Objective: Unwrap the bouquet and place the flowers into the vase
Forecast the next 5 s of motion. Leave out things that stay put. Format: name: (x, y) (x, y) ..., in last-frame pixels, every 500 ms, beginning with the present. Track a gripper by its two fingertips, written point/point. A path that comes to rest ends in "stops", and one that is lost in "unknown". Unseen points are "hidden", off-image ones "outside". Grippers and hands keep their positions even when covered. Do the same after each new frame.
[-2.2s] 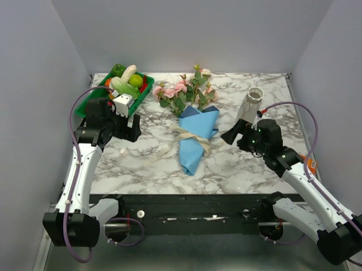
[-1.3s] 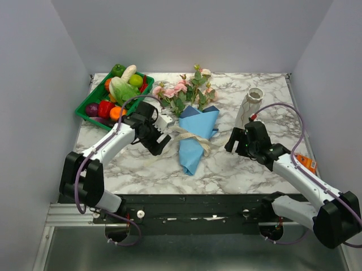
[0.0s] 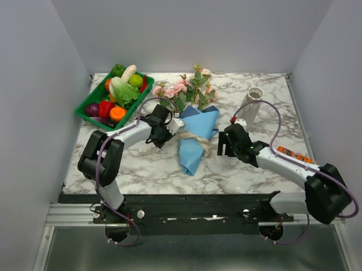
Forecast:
cream ribbon: (187, 140) (185, 139) (183, 138) (182, 138) (185, 137) (189, 136) (185, 147) (188, 149) stops
robot's left gripper: (162, 145)/(162, 145) (158, 140)/(158, 140) (157, 138)/(157, 138) (157, 138)/(157, 138) (156, 137)/(156, 137) (132, 128)/(132, 128) (94, 132)/(97, 133) (120, 118)/(136, 129) (165, 138)/(174, 149) (160, 140)/(169, 154) (126, 124)/(141, 131)
robot's right gripper: (219, 149)/(235, 149) (213, 147)/(229, 144) (204, 145)/(217, 140) (205, 145)/(205, 145) (217, 138)/(217, 138) (246, 130)/(246, 130) (275, 133)/(275, 133) (270, 122)/(287, 132) (266, 124)/(283, 133) (231, 133)/(250, 132) (181, 161)/(194, 148)

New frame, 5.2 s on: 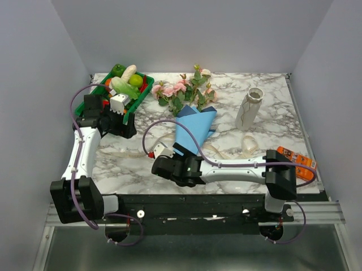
robot's left gripper: (121, 126)/(136, 132) (120, 129)/(136, 135) (122, 133)/(137, 139) stops
robot's right gripper: (177, 167)/(187, 152) (178, 171)/(186, 157) (175, 168)/(183, 155) (175, 164)/(183, 152) (178, 164)/(185, 152) (180, 153)/(184, 149) (189, 143)/(203, 141) (190, 153)/(208, 152) (176, 146)/(195, 140) (177, 158)/(191, 143) (183, 166)/(189, 149)

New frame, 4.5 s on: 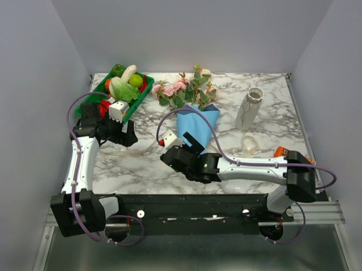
blue wrapping paper: (196, 133) (196, 133) (196, 133) (198, 132) (197, 127) (196, 122) (195, 120) (189, 137) (185, 152) (201, 163) (201, 163)
robot's left gripper: (122, 133)/(137, 139) (123, 133)/(137, 139) (123, 133)/(138, 139) (123, 133)/(138, 139) (123, 133)/(138, 139) (123, 133)/(138, 139) (123, 133)/(138, 139) (123, 130)/(138, 136) (149, 131)/(161, 140) (150, 129)/(162, 138) (151, 118)/(164, 127)
robot's right gripper: (176, 156)/(191, 142) (183, 166)/(190, 149) (182, 159)/(184, 144) (179, 153)/(182, 139) (181, 155)/(184, 140) (172, 133)/(173, 126) (189, 115)/(202, 108) (198, 122)/(221, 118) (190, 140)/(212, 135) (206, 97)/(233, 97) (203, 81)/(223, 77)

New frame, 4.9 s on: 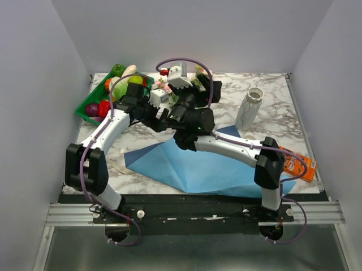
blue wrapping paper: (201, 163) (201, 163) (201, 163) (201, 163) (201, 164) (201, 161) (206, 165) (210, 169) (206, 166) stops
robot's left gripper: (153, 119)/(166, 128) (147, 115)/(160, 124) (162, 138)/(172, 147) (169, 140)/(172, 143) (171, 144)/(171, 144) (173, 134)/(173, 134) (166, 150)/(166, 150) (163, 159)/(163, 159) (161, 129)/(162, 154) (159, 119)/(169, 134) (175, 120)/(183, 130)
robot's right gripper: (200, 83)/(220, 80) (209, 28)/(237, 26) (207, 102)/(224, 98) (214, 100)/(231, 98) (214, 100)/(231, 97) (216, 100)/(233, 97) (212, 102)/(227, 100) (200, 140)/(205, 137) (199, 164)/(201, 162) (200, 174)/(204, 171) (205, 153)/(215, 148)

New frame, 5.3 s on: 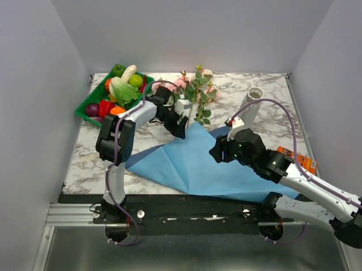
blue wrapping paper: (204, 166) (205, 167) (206, 168) (206, 169) (207, 169) (207, 169) (206, 170) (205, 168) (207, 171) (208, 173) (207, 175)
robot's left gripper: (178, 131)/(185, 138) (182, 132)/(188, 139) (184, 137)/(185, 137) (185, 137)/(185, 137) (185, 132)/(189, 137) (186, 135)/(188, 137) (188, 138)/(188, 138) (190, 130)/(190, 130) (190, 137)/(190, 137) (188, 178)/(188, 178) (189, 182)/(189, 182)
robot's right gripper: (210, 151)/(219, 147) (210, 149)/(217, 146) (210, 149)/(216, 146) (210, 149)/(216, 147) (210, 147)/(215, 145) (209, 146)/(214, 144) (209, 146)/(213, 144) (217, 132)/(225, 130) (211, 130)/(221, 126) (208, 122)/(214, 119) (202, 186)/(204, 185)

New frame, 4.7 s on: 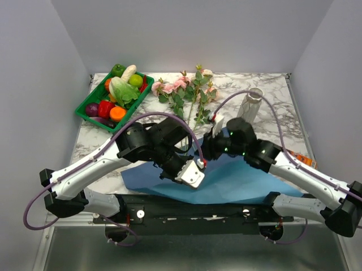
blue wrapping paper: (208, 174) (206, 175) (195, 195) (195, 195) (196, 190) (197, 181) (199, 179) (201, 183) (202, 193) stops
peach rose stem: (203, 110) (203, 110) (203, 110) (203, 110) (203, 110) (203, 110) (202, 106) (226, 82) (272, 48) (312, 41) (318, 38)
robot's left gripper: (189, 185)/(189, 185) (185, 176)/(185, 176) (183, 179)/(183, 179) (174, 157)/(172, 169) (151, 147)/(155, 162) (158, 149)/(161, 164) (176, 180)/(168, 198) (178, 195)/(166, 211) (162, 185)/(156, 197) (155, 175)/(154, 185) (151, 166)/(152, 173)
robot's right gripper: (196, 151)/(199, 148) (203, 196)/(204, 194) (204, 193)/(210, 189) (204, 135)/(214, 135) (189, 121)/(197, 122) (192, 127)/(199, 127) (196, 127)/(196, 127) (216, 108)/(216, 108) (252, 79)/(252, 79) (285, 67)/(285, 67) (298, 57)/(298, 57)

